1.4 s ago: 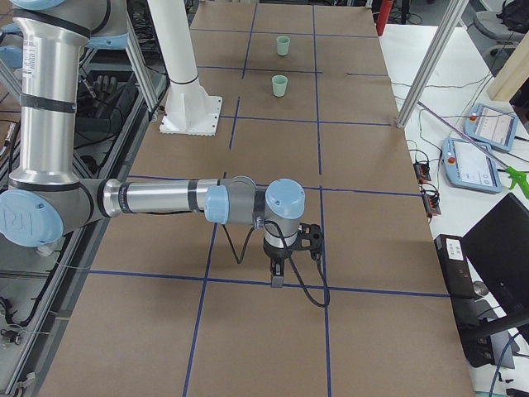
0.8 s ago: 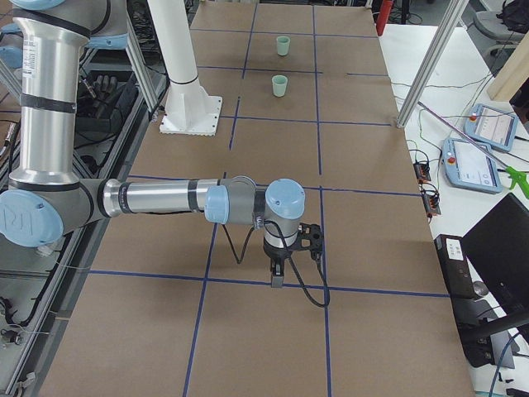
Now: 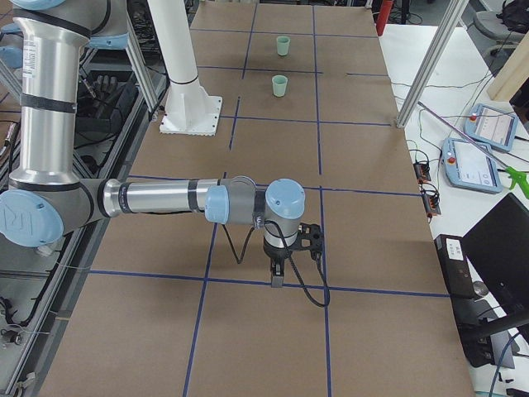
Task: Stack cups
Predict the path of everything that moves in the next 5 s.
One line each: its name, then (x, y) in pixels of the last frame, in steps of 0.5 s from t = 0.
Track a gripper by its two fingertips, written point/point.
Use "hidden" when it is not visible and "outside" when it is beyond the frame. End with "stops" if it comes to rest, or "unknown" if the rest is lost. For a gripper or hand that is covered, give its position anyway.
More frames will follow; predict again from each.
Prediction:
pale green cup: (283, 45) (283, 45) (283, 45) (284, 44) (285, 42) (287, 40) (288, 50) (288, 61) (287, 66) (285, 69) (283, 71)
robot's left gripper: (300, 3)/(298, 10) (296, 23)/(295, 29) (290, 33)/(289, 39) (286, 38)/(284, 43) (284, 42)/(284, 43) (287, 36)/(287, 36) (296, 35)/(296, 35) (288, 55)/(288, 56) (285, 64)/(285, 64) (282, 66)/(282, 66) (281, 67)/(282, 67)

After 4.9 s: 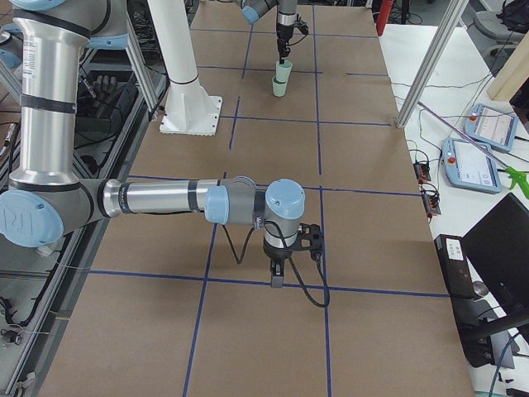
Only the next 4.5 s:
pale green cup: (283, 71) (283, 72) (282, 76) (280, 82) stops
robot's left gripper: (281, 67)/(282, 67) (281, 67)/(281, 67) (279, 65)/(282, 69) (286, 52)/(288, 60) (299, 18)/(296, 27) outside/(291, 2) outside stops

